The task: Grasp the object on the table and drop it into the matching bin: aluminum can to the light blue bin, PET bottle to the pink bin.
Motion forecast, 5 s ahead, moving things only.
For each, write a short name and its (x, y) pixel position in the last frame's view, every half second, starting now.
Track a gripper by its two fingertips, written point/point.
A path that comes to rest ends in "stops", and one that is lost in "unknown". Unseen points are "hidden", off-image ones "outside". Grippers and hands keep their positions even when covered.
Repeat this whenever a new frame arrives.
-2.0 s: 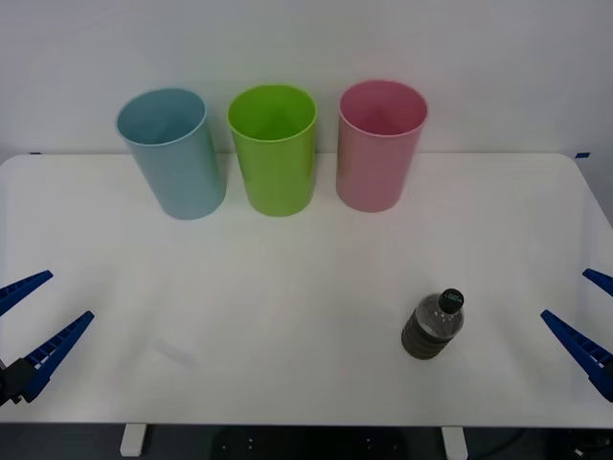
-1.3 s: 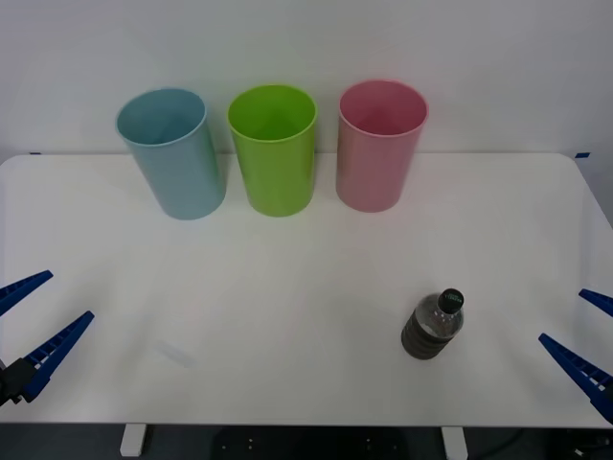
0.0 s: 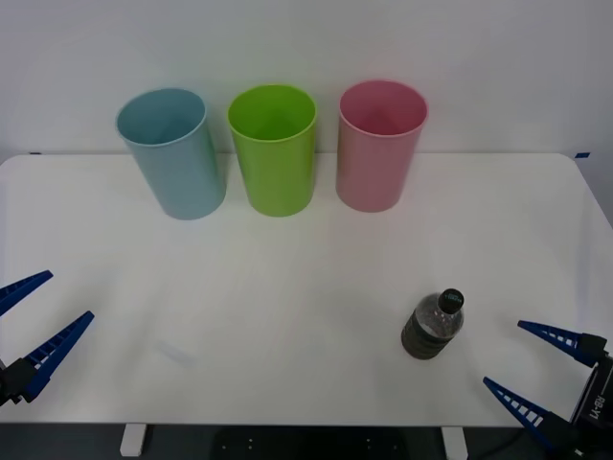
PET bottle with black cap: (432, 326) (432, 326) (432, 326) (432, 326) (432, 326) (433, 325) (434, 320) (440, 300) (448, 266) (464, 209) (469, 147)
robot's right gripper: (490, 378)/(521, 326) (459, 370)/(488, 319) (428, 357)/(457, 310) (405, 347)/(434, 301) (400, 343)/(429, 298) (407, 331)/(423, 306) (411, 320)/(419, 309) (416, 303)/(424, 293) (422, 265)/(431, 257) (434, 206)/(443, 199) (443, 137)/(453, 131)

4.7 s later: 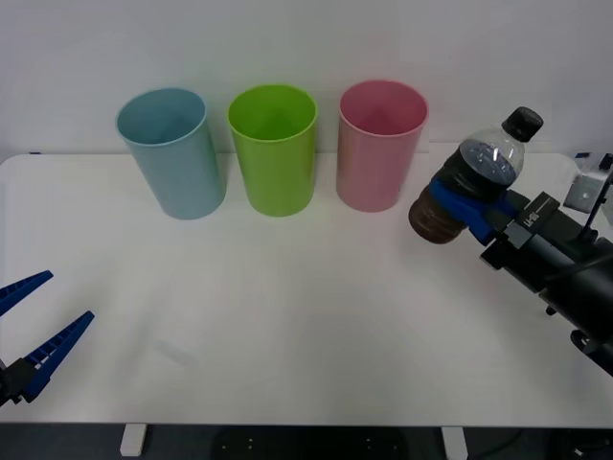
PET bottle with black cap: (472, 179) (466, 118) (455, 65) (431, 40) (410, 40) (396, 73) (383, 106) (373, 137) (371, 151) stops
robot's right gripper: (439, 174)/(448, 168) (440, 111)/(450, 105) (422, 64)/(432, 59) (402, 39)/(412, 35) (384, 36)/(396, 32) (376, 38)/(388, 35) (368, 41)/(395, 33) (354, 43)/(404, 27) (359, 54)/(408, 34) (380, 102)/(425, 74) (409, 164)/(448, 128)

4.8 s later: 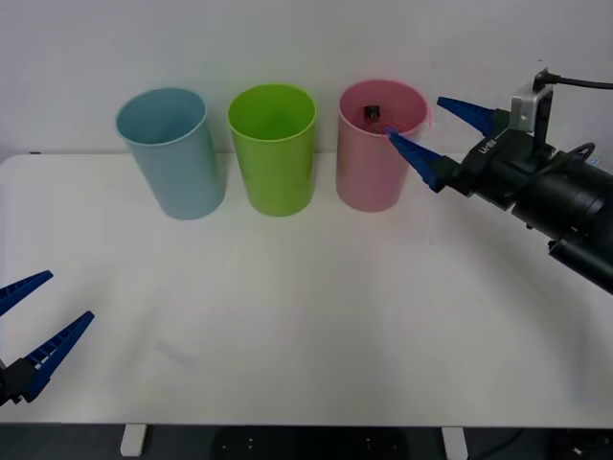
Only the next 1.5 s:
robot's right gripper: (396, 135)/(439, 104) (428, 205)/(462, 164) (451, 258)/(481, 206) (473, 301)/(499, 247)

